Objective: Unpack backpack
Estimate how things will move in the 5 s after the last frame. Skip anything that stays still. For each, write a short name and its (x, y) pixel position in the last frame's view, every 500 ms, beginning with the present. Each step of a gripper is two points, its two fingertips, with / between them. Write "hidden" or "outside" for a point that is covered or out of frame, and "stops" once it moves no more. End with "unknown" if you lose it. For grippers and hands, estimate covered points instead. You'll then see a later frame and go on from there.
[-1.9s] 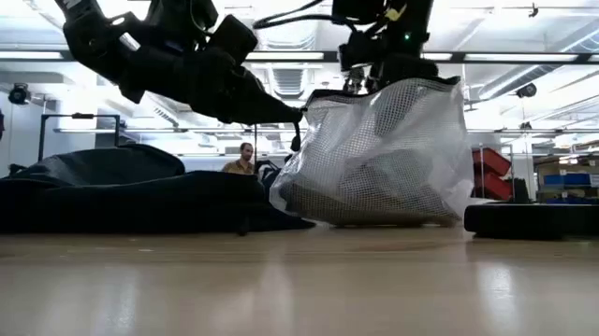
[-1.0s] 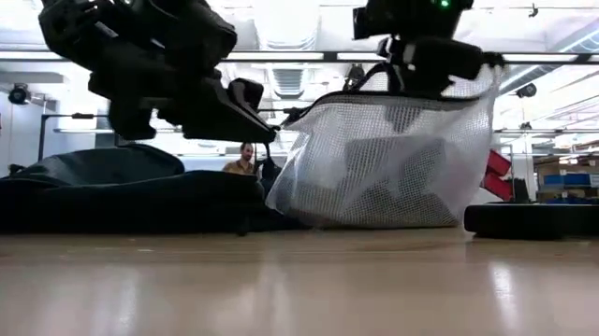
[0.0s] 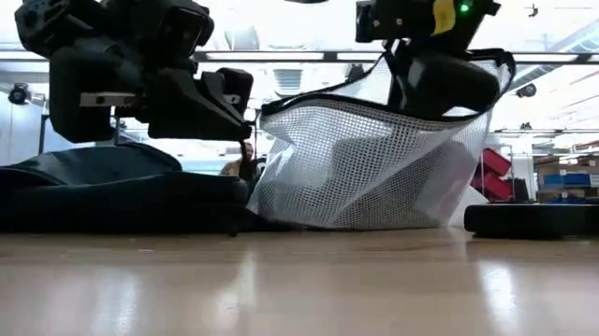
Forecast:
white mesh zipper pouch: (379, 149) (365, 159) (369, 156) (396, 154) (400, 152) (404, 151) (410, 150) (412, 149) (412, 149) (420, 155) (416, 163)
desktop calculator: (386, 181) (384, 182) (386, 162) (392, 103) (426, 112) (461, 121) (474, 144) (482, 157) (496, 227) stops
small black rectangular case: (311, 203) (311, 203) (317, 203) (345, 204) (349, 205) (352, 205) (355, 205) (356, 204) (356, 204) (361, 205) (361, 205)
long flat rectangular item: (442, 181) (436, 183) (442, 183) (465, 183) hidden hidden hidden hidden (479, 189) (483, 191) hidden
left gripper: (252, 128)/(249, 136) (254, 126)/(251, 134) (273, 109)/(270, 117) (295, 117)/(293, 123) (297, 116)/(296, 122) (299, 115)/(298, 120) (297, 119)/(295, 124) (297, 119)/(295, 125) (297, 121)/(295, 127) (291, 116)/(288, 122) (288, 108)/(285, 114)
right gripper: (410, 157)/(445, 157) (374, 179)/(404, 181) (384, 155)/(400, 155) (410, 85)/(419, 77) (448, 99)/(462, 87) (487, 114)/(505, 98) (498, 131)/(517, 117) (496, 105)/(520, 101) (438, 86)/(485, 80) (410, 155)/(433, 155) (384, 203)/(405, 205)

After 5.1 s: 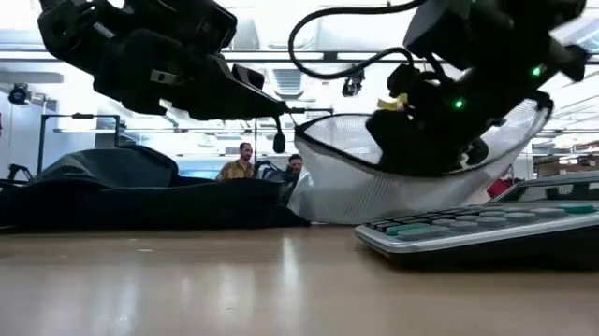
white mesh zipper pouch: (414, 165) (374, 171) (398, 168) (398, 170) (410, 170) (421, 163) (424, 162) (428, 159) (435, 160) (426, 164) (416, 168)
small black rectangular case: (360, 205) (348, 203) (386, 207) (386, 207) (389, 206) (391, 202) (393, 202) (395, 201) (408, 198) (428, 184) (447, 170)
left gripper: (287, 105)/(285, 112) (279, 75)/(275, 82) (285, 57)/(281, 62) (297, 146)/(290, 148) (318, 198)/(309, 209) (341, 196)/(323, 211) (341, 199)/(324, 212) (343, 206)/(330, 215) (352, 208)/(339, 215) (350, 213)/(342, 219) (348, 218)/(344, 222)
right gripper: (379, 210)/(402, 212) (360, 201)/(379, 207) (384, 196)/(404, 203) (388, 191)/(414, 201) (386, 187)/(412, 193) (379, 185)/(408, 190) (393, 180)/(412, 181) (396, 171)/(414, 167) (389, 183)/(424, 189) (415, 176)/(440, 180) (442, 168)/(455, 170)

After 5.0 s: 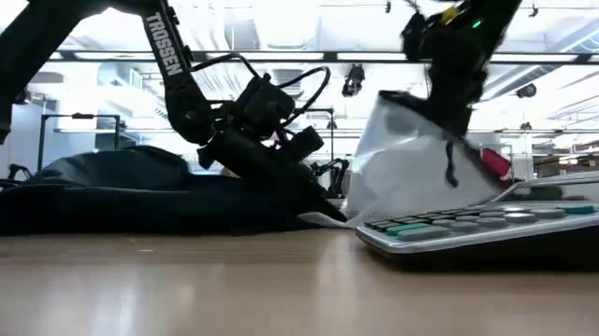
white mesh zipper pouch: (416, 168) (393, 170) (395, 168) (389, 170) (387, 174) (392, 182) (393, 184) (393, 184) (393, 184) (385, 183) (388, 175)
small black rectangular case: (447, 170) (504, 153) (533, 185) (538, 185) stops
left gripper: (348, 218)/(344, 222) (330, 219)/(327, 223) (323, 221)/(318, 225) (318, 221)/(314, 224) (319, 219)/(314, 223) (327, 217)/(322, 222) (332, 217)/(328, 222) (337, 218)/(332, 223) stops
right gripper: (442, 168)/(455, 170) (513, 162)/(528, 161) (541, 187)/(558, 187) (501, 165)/(513, 162) (450, 165)/(461, 164) (381, 200)/(398, 205) (366, 207)/(385, 213) (366, 207)/(384, 213) (365, 207)/(384, 213) (365, 210)/(385, 214) (386, 201)/(404, 205)

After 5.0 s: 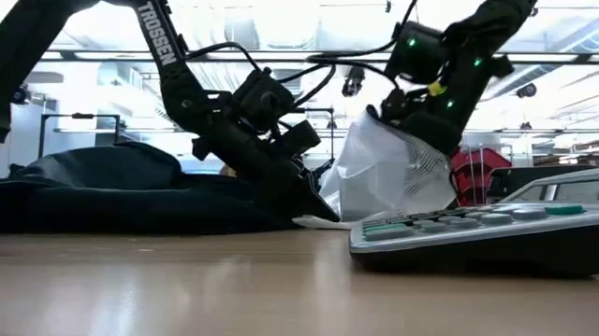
white mesh zipper pouch: (388, 175) (388, 173) (382, 184) (383, 180) (382, 174) (366, 175) stops
left gripper: (341, 218)/(336, 223) (340, 218)/(335, 223) (338, 217)/(333, 221) (339, 218)/(334, 223) (332, 220)/(327, 224) (313, 220)/(308, 224) stops
right gripper: (386, 201)/(404, 205) (384, 187)/(401, 194) (386, 215)/(404, 218) (399, 205)/(416, 207) (468, 175)/(478, 174) (505, 193)/(518, 192) (467, 181)/(477, 180) (403, 186)/(415, 187) (384, 213)/(401, 217) (405, 210)/(421, 214) (453, 204)/(469, 207)

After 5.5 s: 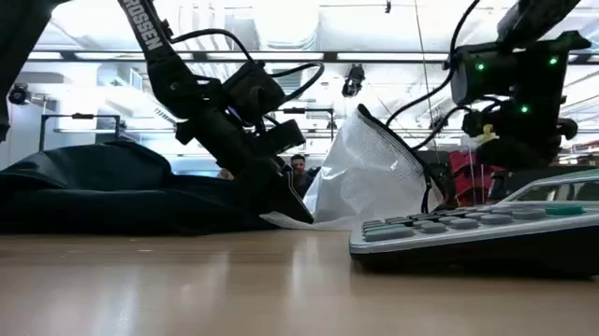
white mesh zipper pouch: (369, 175) (376, 172) (384, 164) (376, 167) (368, 170) (368, 173) (371, 172) (370, 174) (375, 174) (377, 180) (370, 181)
small black rectangular case: (543, 186) (545, 186) (545, 186) (545, 186) (545, 186) (545, 186) (545, 186) (545, 186) (557, 189) hidden hidden
left gripper: (314, 220)/(310, 224) (317, 221)/(313, 225) (320, 217)/(315, 222) (316, 219)/(312, 224) (312, 221)/(308, 225) (311, 222)/(306, 226) (311, 222)/(306, 226) (311, 222)/(306, 226) (311, 215)/(302, 221) (299, 189)/(274, 203) (278, 195)/(265, 201)
right gripper: (501, 198)/(517, 200) (426, 179)/(438, 181) (363, 177)/(378, 194) (358, 168)/(370, 194) (354, 158)/(361, 194) (368, 172)/(380, 194) (371, 178)/(385, 189) (398, 184)/(414, 192) (404, 179)/(420, 185) (381, 186)/(405, 202) (376, 185)/(398, 207)

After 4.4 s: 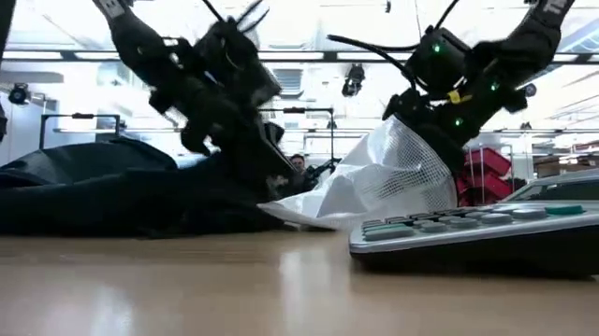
white mesh zipper pouch: (379, 180) (370, 181) (370, 181) (370, 181) (370, 182) (336, 145) (302, 107) (295, 106) (307, 114) (316, 113) (316, 116)
long flat rectangular item: hidden hidden hidden hidden hidden hidden (272, 105) (267, 105) (270, 126) (275, 131) (288, 131)
left gripper: (305, 187)/(277, 203) (273, 198)/(262, 202) (299, 186)/(275, 201) (307, 195)/(266, 202) (305, 202)/(285, 208) (296, 123)/(272, 143) (286, 44)/(251, 76) (279, 38)/(247, 67) (260, 49)/(247, 71) (261, 56)/(245, 78) (262, 55)/(245, 78)
right gripper: (382, 187)/(407, 201) (376, 185)/(398, 207) (376, 185)/(398, 207) (376, 185)/(398, 207) (374, 186)/(394, 206) (364, 163)/(375, 184) (346, 124)/(349, 139) (324, 99)/(328, 105) (305, 77)/(311, 88) (303, 75)/(313, 91) (305, 75)/(314, 101)

